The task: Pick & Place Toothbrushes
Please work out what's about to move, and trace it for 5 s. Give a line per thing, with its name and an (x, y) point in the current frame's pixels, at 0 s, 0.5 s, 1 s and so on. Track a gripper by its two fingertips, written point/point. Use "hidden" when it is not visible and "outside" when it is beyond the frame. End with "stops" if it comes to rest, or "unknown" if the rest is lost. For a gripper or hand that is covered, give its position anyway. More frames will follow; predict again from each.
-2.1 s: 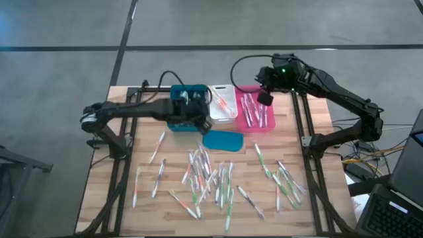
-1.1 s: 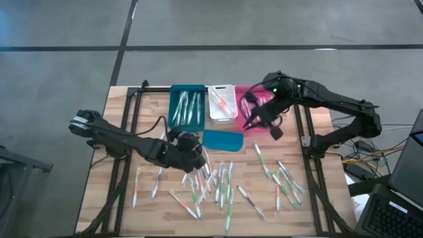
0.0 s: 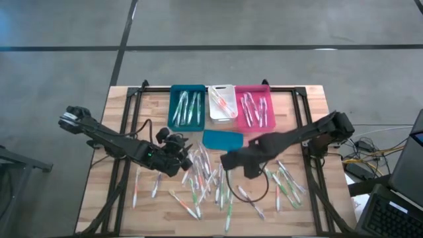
purple toothbrush: (251, 202) (251, 202) (251, 202) (251, 202) (251, 202) (250, 199) (241, 181) (232, 163) (226, 139) (228, 92) (232, 66)
robot's right gripper: (234, 159)/(234, 159) (244, 171)/(243, 171) (247, 180)/(243, 182) (246, 189)/(242, 192) (247, 194)/(243, 196) (248, 192)/(247, 193) (249, 189)/(249, 190) (238, 179)/(237, 179) (227, 131)/(227, 131) (238, 77)/(238, 76) (245, 54)/(246, 54)

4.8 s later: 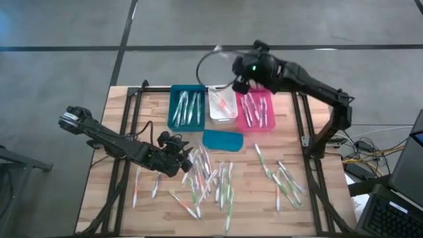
purple toothbrush: (229, 64) (237, 69) (244, 74) (251, 83) (253, 97) (254, 105) (254, 109) stops
robot's right gripper: (240, 62)/(240, 61) (246, 56)/(246, 55) (252, 75)/(252, 75) (257, 93)/(258, 92) (258, 105)/(259, 105) (259, 112)/(260, 112) (258, 114)/(260, 113) (252, 112)/(257, 109) (249, 102)/(254, 99) (245, 96)/(248, 94) (238, 98)/(240, 96)

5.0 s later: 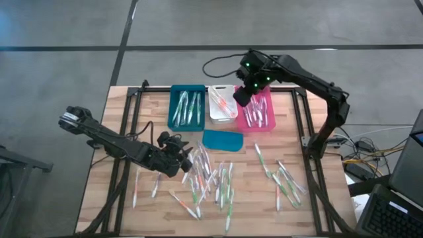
robot's left gripper: (189, 143)/(193, 148) (189, 142)/(193, 147) (192, 138)/(195, 144) (205, 142)/(206, 149) (208, 137)/(209, 144) (211, 135)/(210, 141) (211, 136)/(209, 143) (208, 135)/(206, 141) (197, 131)/(195, 137) stops
robot's right gripper: (238, 98)/(240, 96) (238, 118)/(239, 117) (238, 145)/(239, 142) (243, 164)/(245, 161) (249, 179)/(252, 176) (254, 184)/(256, 182) (260, 187)/(262, 185) (262, 185)/(267, 183) (271, 192)/(277, 190) (274, 199)/(281, 197) (273, 198)/(278, 197)

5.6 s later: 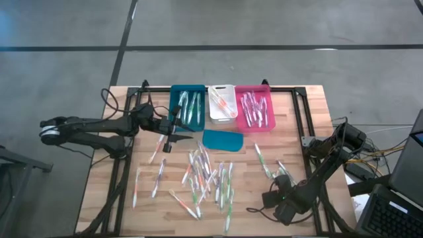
orange toothbrush: (278, 192) (278, 192) (276, 191) (275, 192) (273, 194) (271, 197) (269, 200) (255, 184) (238, 164) (221, 144) (229, 118)
green toothbrush: (284, 190) (284, 190) (284, 191) (282, 193) (280, 195) (278, 198) (275, 200) stops
robot's left gripper: (195, 131)/(194, 137) (195, 131)/(193, 137) (195, 131)/(193, 137) (195, 131)/(194, 137) (195, 131)/(193, 137) (195, 131)/(194, 137) (195, 131)/(193, 137) (195, 131)/(193, 137) (195, 131)/(193, 137) (196, 126)/(195, 132) (196, 123)/(196, 128)
robot's right gripper: (275, 196)/(281, 195) (275, 194)/(280, 193) (278, 193)/(279, 193) (277, 195)/(278, 195) (274, 201)/(275, 200) (267, 206)/(268, 205) (253, 205)/(253, 204) (242, 186)/(242, 185) (233, 165)/(233, 164) (221, 145)/(222, 144) (225, 119)/(225, 118)

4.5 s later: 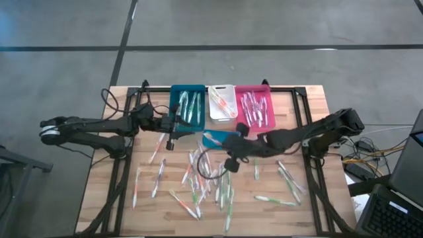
orange toothbrush: (221, 144) (229, 118) (234, 94) (235, 82) (226, 78) (225, 77) (229, 81) (229, 87) (225, 91) (221, 94) (217, 101)
robot's left gripper: (196, 126)/(195, 132) (196, 123)/(196, 128) (196, 123)/(196, 128) (196, 118)/(196, 123) (196, 118)/(196, 123) (196, 118)/(196, 123) (196, 118)/(196, 123) (195, 115)/(196, 120) stops
robot's right gripper: (221, 145)/(222, 144) (225, 119)/(225, 118) (231, 93)/(231, 92) (234, 81)/(235, 80) (224, 80)/(225, 79) (223, 78)/(223, 77) (229, 83)/(230, 82) (231, 87)/(231, 87) (232, 94)/(233, 93) (223, 95)/(223, 95) (219, 102)/(220, 101)

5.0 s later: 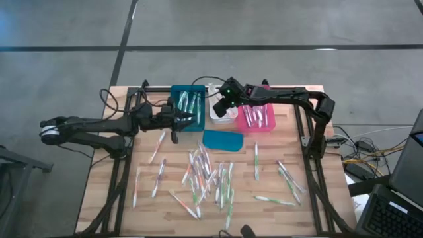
robot's left gripper: (195, 115)/(196, 119) (195, 115)/(196, 120) (195, 115)/(196, 120) (195, 116)/(196, 120) (195, 117)/(196, 121) (196, 125)/(196, 130) (189, 132)/(190, 137) (184, 155)/(185, 160) (190, 182)/(191, 187) (196, 196)/(193, 201) (195, 197)/(192, 200)
robot's right gripper: (219, 102)/(220, 101) (222, 104)/(222, 103) (224, 105)/(225, 104) (221, 105)/(225, 101) (222, 107)/(226, 103) (229, 122)/(230, 120) (243, 125)/(243, 124) (249, 125)/(250, 124) (247, 125)/(248, 124) stops

